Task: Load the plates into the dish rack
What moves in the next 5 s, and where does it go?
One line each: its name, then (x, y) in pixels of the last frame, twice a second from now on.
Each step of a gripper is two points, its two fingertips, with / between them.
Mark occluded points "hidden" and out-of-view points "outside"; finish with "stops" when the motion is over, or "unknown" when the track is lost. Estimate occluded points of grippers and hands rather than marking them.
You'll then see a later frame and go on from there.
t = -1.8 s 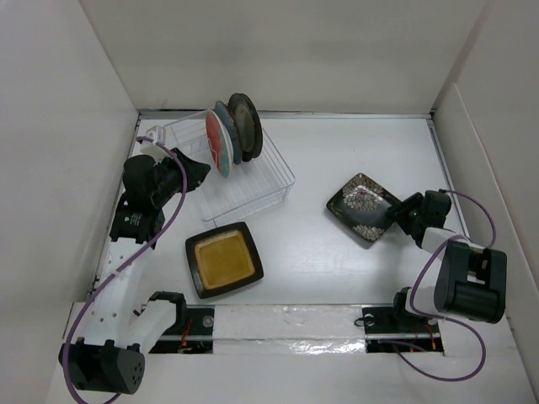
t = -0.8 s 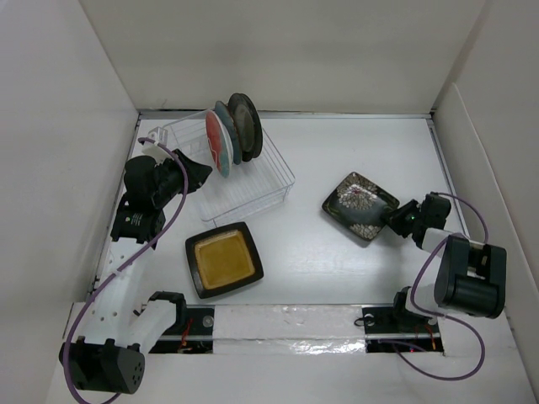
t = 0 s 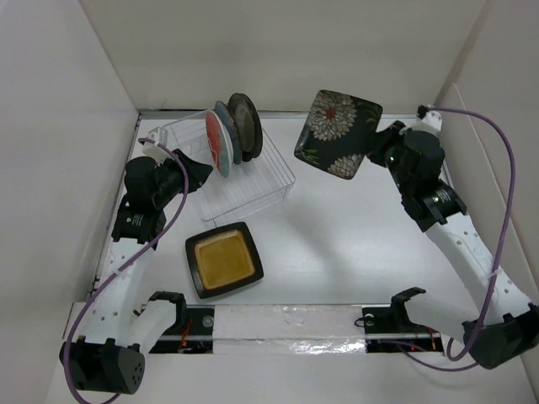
dark floral square plate: (338, 134) (244, 119) (208, 121) (210, 131) (209, 138) (208, 143) stops
robot's left gripper: (207, 167)/(210, 166) (198, 162)/(202, 160) (194, 159)/(198, 158) (191, 159)/(194, 157) (185, 161)/(194, 155) (179, 160)/(187, 153) (180, 160)/(188, 154) (187, 158)/(193, 153) (195, 154)/(198, 153) (200, 157)/(203, 156) (201, 156)/(205, 155)
robot's right gripper: (365, 135)/(366, 135) (259, 104)/(260, 103) (218, 102)/(219, 101) (221, 101)/(221, 101) (212, 111)/(212, 111) (209, 119)/(210, 119) (198, 133)/(221, 123) (237, 122)/(247, 119) (259, 226)/(275, 221) (253, 246)/(266, 244) (241, 250)/(249, 250)

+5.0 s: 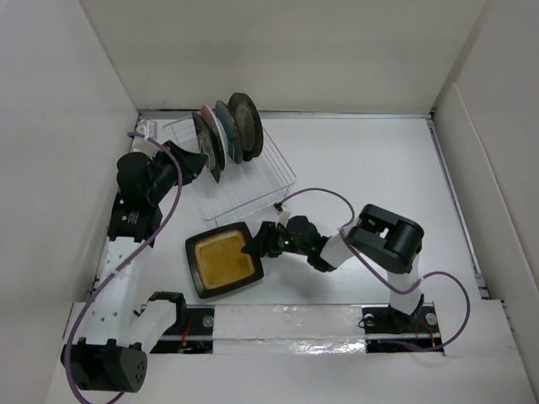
yellow square plate with black rim: (224, 260) (224, 265) (215, 234) (211, 150) (206, 133) (202, 148) (201, 157) (201, 162) stops
robot's left gripper: (201, 156)/(205, 155) (201, 156)/(204, 154) (195, 141)/(199, 140) (177, 114)/(186, 111) (180, 119)/(195, 118) (195, 137)/(209, 136) (195, 138)/(209, 135) (194, 140)/(209, 137) (187, 161)/(190, 159) (197, 168)/(202, 166) (197, 168)/(209, 164)
robot's right gripper: (242, 250)/(250, 250) (246, 257)/(246, 257) (240, 219)/(240, 219) (227, 131)/(227, 131) (219, 120)/(220, 120) (210, 141)/(210, 140) (206, 138)/(208, 137) (192, 141)/(200, 138) (202, 135)/(224, 130) (283, 143)/(290, 143) (302, 172)/(315, 170)

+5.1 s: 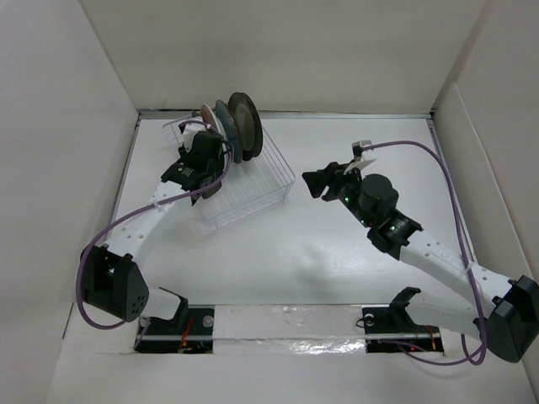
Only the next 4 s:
yellow square plate with black rim: (203, 162) (202, 162) (201, 162) (201, 161) (198, 157) (195, 152) (193, 150) stops
robot's left gripper: (198, 169)/(210, 165) (203, 168)/(212, 166) (206, 166)/(216, 163) (209, 161)/(213, 161) (201, 141)/(204, 140) (195, 136)/(198, 135) (194, 138)/(198, 137) (174, 139)/(203, 128) (156, 155)/(188, 139)
robot's right gripper: (302, 174)/(314, 172) (299, 183)/(310, 180) (299, 184)/(310, 181) (300, 183)/(311, 180) (300, 183)/(312, 180) (301, 183)/(312, 180) (300, 183)/(312, 180) (303, 184)/(325, 179) (359, 169)/(382, 175)

